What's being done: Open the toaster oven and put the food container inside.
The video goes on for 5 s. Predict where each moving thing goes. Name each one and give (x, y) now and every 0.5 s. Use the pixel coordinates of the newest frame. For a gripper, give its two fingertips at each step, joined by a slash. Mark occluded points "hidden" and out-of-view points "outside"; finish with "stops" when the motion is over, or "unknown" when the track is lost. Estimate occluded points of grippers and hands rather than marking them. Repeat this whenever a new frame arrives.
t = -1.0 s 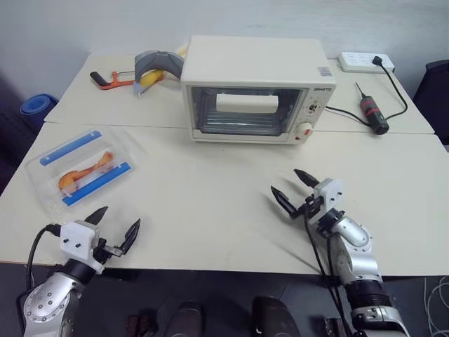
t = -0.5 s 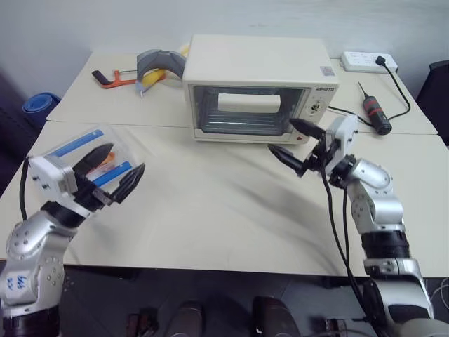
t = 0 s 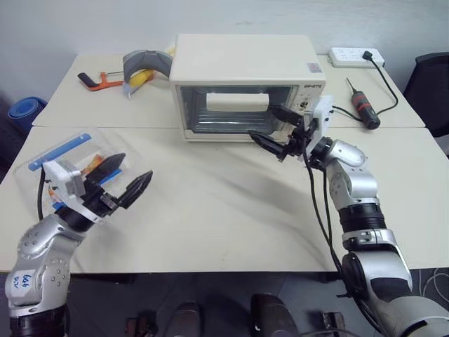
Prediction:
clear food container with blue clips: (72, 173) (77, 170) (80, 169) (84, 166) (83, 168) (83, 168) (91, 164) (71, 172) (72, 172) (112, 155) (205, 147)
glass toaster oven door with white handle: (235, 110) (241, 133) (245, 132) (250, 137) (241, 166) (241, 166) (248, 166) (234, 166) (236, 165) (240, 166) (243, 166)
curved orange chicken wing: (62, 182) (68, 179) (70, 177) (75, 175) (74, 177) (74, 177) (82, 171) (62, 182) (62, 181) (99, 161) (181, 151)
orange chicken drumstick: (91, 166) (96, 164) (98, 162) (102, 160) (101, 162) (101, 162) (109, 158) (91, 165) (93, 165) (128, 165) (191, 163)
left gripper: (126, 154)/(152, 171) (129, 140)/(149, 150) (164, 125)/(173, 132) (196, 119)/(197, 122) (201, 173)/(202, 176) (98, 183)/(130, 199) (15, 227)/(18, 233) (32, 180)/(33, 184) (37, 183)/(38, 187) (76, 155)/(76, 159) (164, 138)/(164, 143)
right gripper: (269, 107)/(248, 131) (267, 143)/(248, 173) (285, 147)/(266, 177) (314, 159)/(295, 187) (330, 180)/(311, 210) (286, 168)/(275, 204) (269, 168)/(261, 206) (271, 166)/(262, 204) (274, 168)/(262, 205) (295, 173)/(282, 208) (313, 178)/(296, 213)

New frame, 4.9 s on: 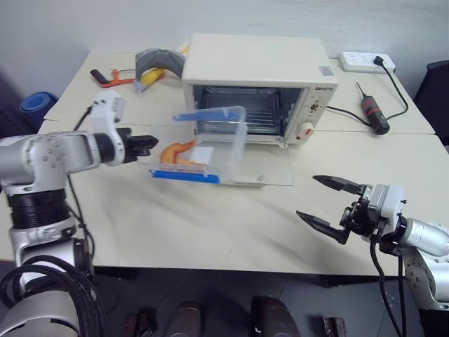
clear food container with blue clips: (198, 146) (234, 152) (234, 160) (236, 159) (242, 137) (246, 120) (239, 112) stops
glass toaster oven door with white handle: (242, 166) (246, 166) (244, 166) (248, 166) (245, 165) (245, 165) (240, 164) (236, 164) (236, 164) (239, 164) (241, 141)
curved orange chicken wing: (174, 151) (207, 152) (206, 154) (208, 154) (216, 146) (222, 128) (218, 117) (214, 115) (213, 110) stops
orange chicken drumstick: (187, 163) (208, 163) (206, 164) (209, 163) (227, 156) (233, 137) (227, 125) (223, 124) (221, 120) stops
left gripper: (156, 138)/(157, 143) (194, 138)/(194, 143) (213, 123)/(213, 126) (167, 178)/(168, 185) (202, 169)/(203, 172) (212, 146)/(213, 148) (212, 138)/(213, 140) (222, 142)/(223, 144) (198, 148)/(199, 151) (162, 159)/(170, 176) (143, 143)/(161, 165)
right gripper: (312, 177)/(296, 211) (314, 184)/(295, 218) (317, 186)/(297, 218) (269, 218)/(267, 227) (259, 163)/(259, 167) (255, 141)/(254, 144) (247, 134)/(247, 136) (248, 136)/(248, 139) (287, 155)/(287, 157) (286, 182)/(286, 184) (283, 145)/(282, 147)

